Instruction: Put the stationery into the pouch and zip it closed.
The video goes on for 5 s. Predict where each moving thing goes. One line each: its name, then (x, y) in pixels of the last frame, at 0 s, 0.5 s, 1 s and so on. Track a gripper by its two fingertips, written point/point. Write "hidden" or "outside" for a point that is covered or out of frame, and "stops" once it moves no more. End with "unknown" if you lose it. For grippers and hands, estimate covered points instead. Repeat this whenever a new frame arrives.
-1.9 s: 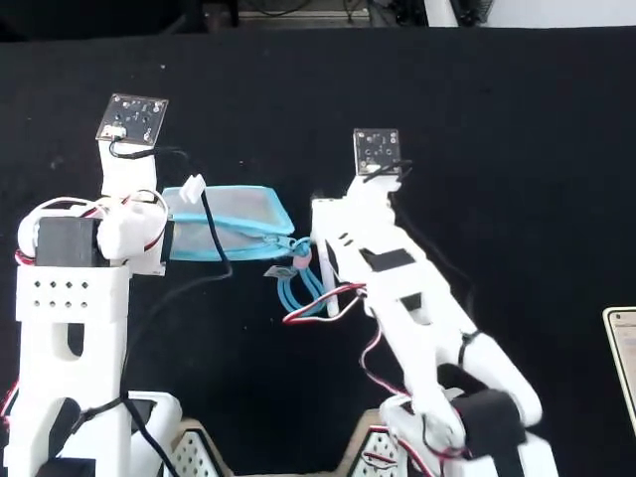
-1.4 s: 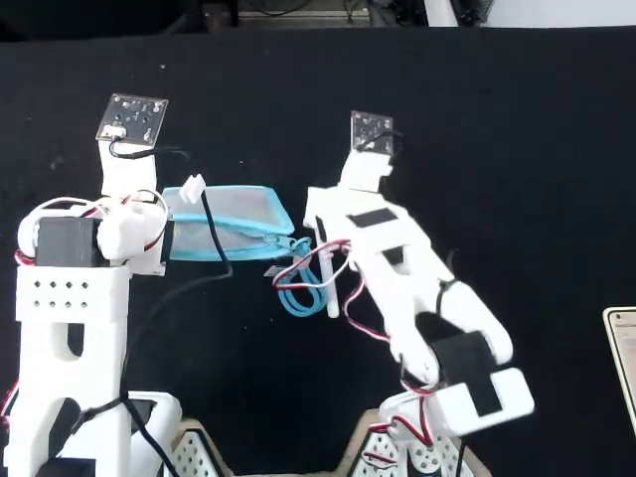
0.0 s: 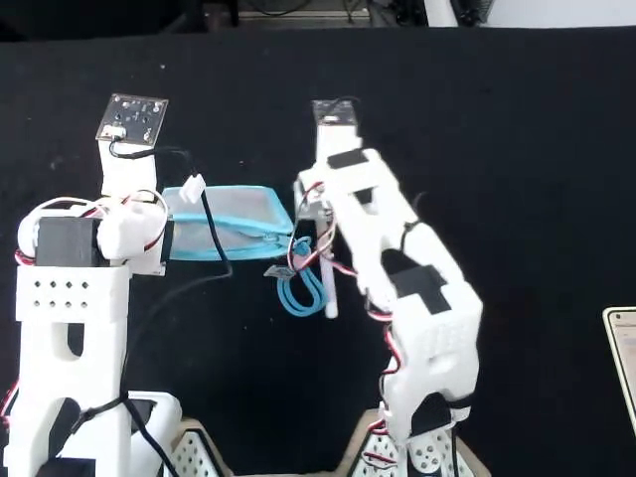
white pen: (324, 256) (345, 260) (365, 264) (386, 268) (385, 264) (383, 268) (381, 271) (381, 272) (382, 268) (385, 241) (384, 202)
right gripper: (312, 228)/(341, 224) (326, 225)/(349, 220) (339, 222)/(357, 217) (353, 220)/(366, 214) (353, 219)/(365, 213) (351, 221)/(363, 215) (350, 225)/(362, 219) (350, 223)/(362, 218) (352, 220)/(365, 213) (361, 202)/(377, 194) (364, 180)/(387, 171)

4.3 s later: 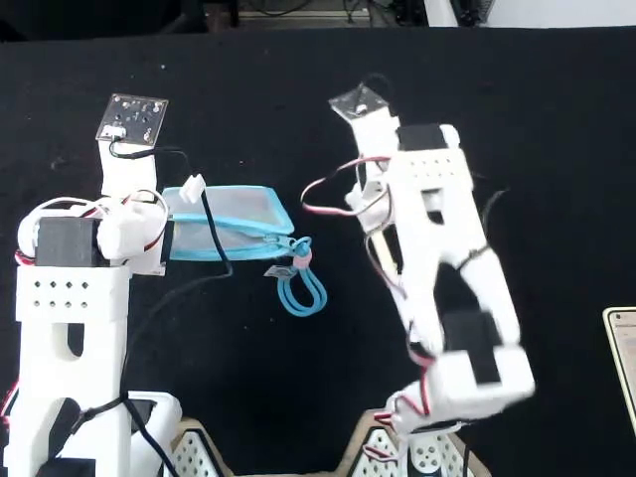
white pen: (386, 256) (384, 217) (356, 199) (299, 215) (273, 227) (265, 220) (255, 209) (247, 200) (240, 191) (214, 206) (199, 225)
right gripper: (360, 211)/(374, 204) (363, 189)/(383, 180) (336, 185)/(360, 172) (276, 207)/(300, 188) (257, 217)/(278, 198) (260, 208)/(278, 188) (253, 196)/(272, 177) (246, 187)/(265, 168) (240, 178)/(259, 160) (213, 196)/(230, 176) (195, 213)/(212, 192)

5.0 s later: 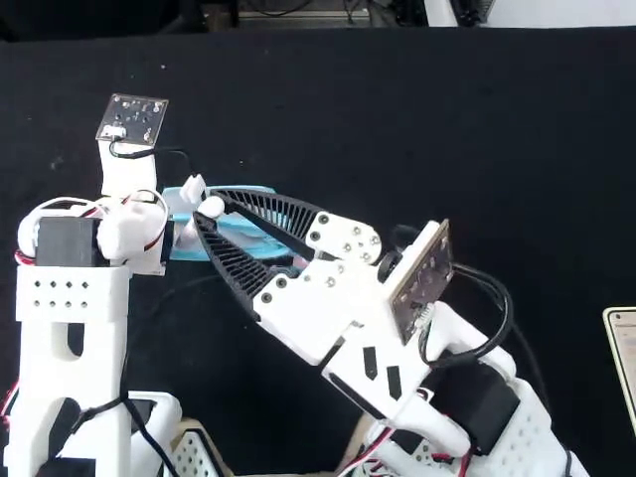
white pen: (199, 225) (213, 207) (226, 214) (238, 221) (245, 237) (252, 248) (240, 245) (239, 236) (238, 236) (226, 233) (223, 232)
right gripper: (195, 213)/(212, 192) (200, 214)/(215, 191) (218, 225)/(235, 201) (237, 236)/(255, 212) (240, 251)/(257, 226) (244, 260)/(261, 236) (229, 255)/(245, 234) (229, 244)/(244, 226) (238, 247)/(255, 229) (267, 259)/(291, 228) (296, 245)/(335, 211)

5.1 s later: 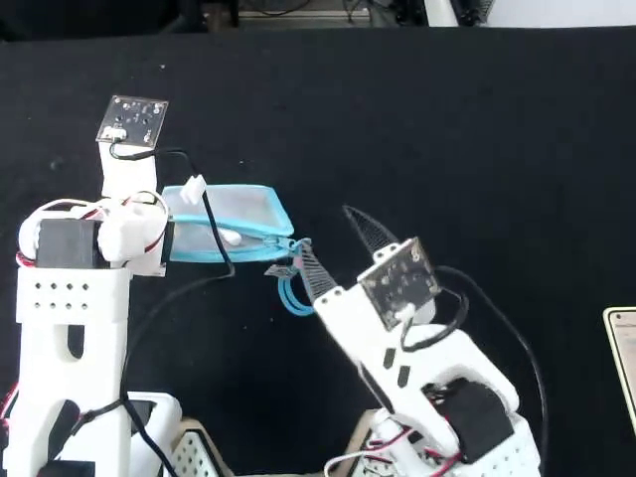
white pen: (223, 232) (209, 232) (207, 232) stops
blue mesh zipper pouch: (227, 225) (210, 223) stops
left gripper: (159, 220)/(167, 220) (140, 216)/(148, 216) stops
right gripper: (302, 241)/(344, 207) (293, 251)/(332, 224) (259, 280)/(295, 240) (255, 289)/(276, 266) (261, 283)/(284, 261) (263, 267)/(307, 221) (258, 263)/(289, 228) (261, 264)/(273, 249) (265, 263)/(277, 250) (265, 263)/(286, 242) (267, 263)/(282, 243)

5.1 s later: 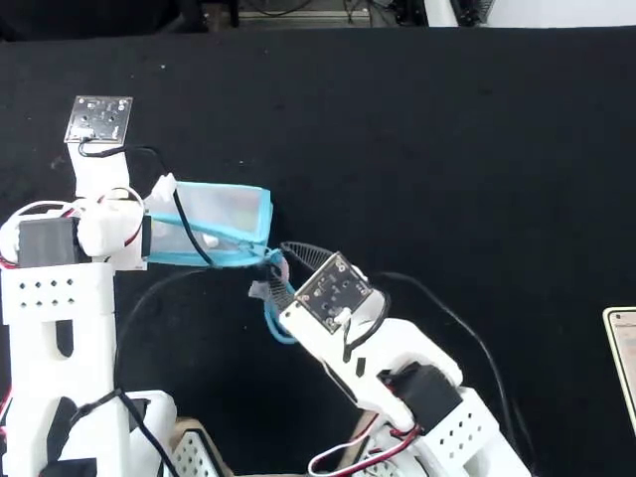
right gripper: (267, 263)/(281, 243) (267, 269)/(275, 256) (264, 273)/(274, 258) (255, 281)/(268, 259) (255, 278)/(268, 257) (262, 278)/(273, 266) (255, 283)/(272, 263) (255, 279)/(271, 257) (258, 272)/(271, 250) (260, 265)/(272, 244) (265, 259)/(275, 243)

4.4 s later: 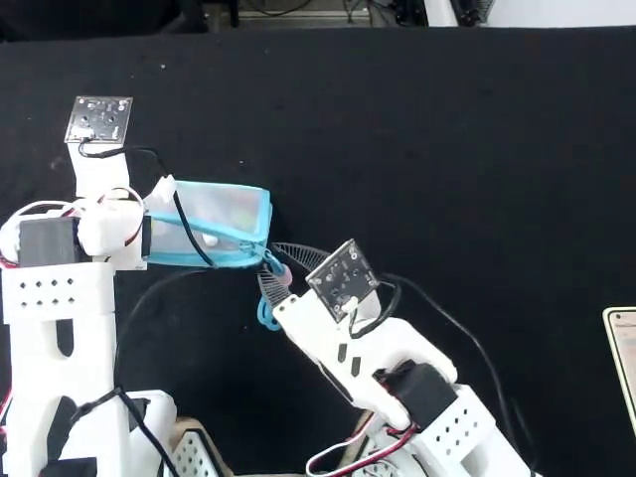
white pen: (205, 236) (204, 233) (204, 231) (204, 229) (175, 210) hidden hidden hidden hidden hidden hidden
blue mesh zipper pouch: (206, 225) (206, 224) (206, 223) (206, 222) (189, 202) (182, 187) (176, 186) (184, 190) (164, 191) (158, 161) (160, 161)
left gripper: (135, 216)/(143, 216) (135, 214)/(143, 214) (135, 212)/(143, 212) (135, 210)/(143, 210) (121, 186)/(129, 186) (110, 163)/(151, 162) (93, 194)/(146, 192) (99, 253)/(153, 258) (105, 217)/(158, 214) (96, 177)/(148, 171) (104, 178)/(154, 173)
right gripper: (259, 266)/(271, 244) (264, 260)/(275, 243) (269, 254)/(278, 242) (273, 248)/(281, 241) (250, 204)/(257, 196) (244, 191)/(251, 183) (238, 181)/(245, 173) (242, 161)/(249, 153) (228, 207)/(236, 199) (218, 236)/(226, 228) (221, 230)/(238, 217)

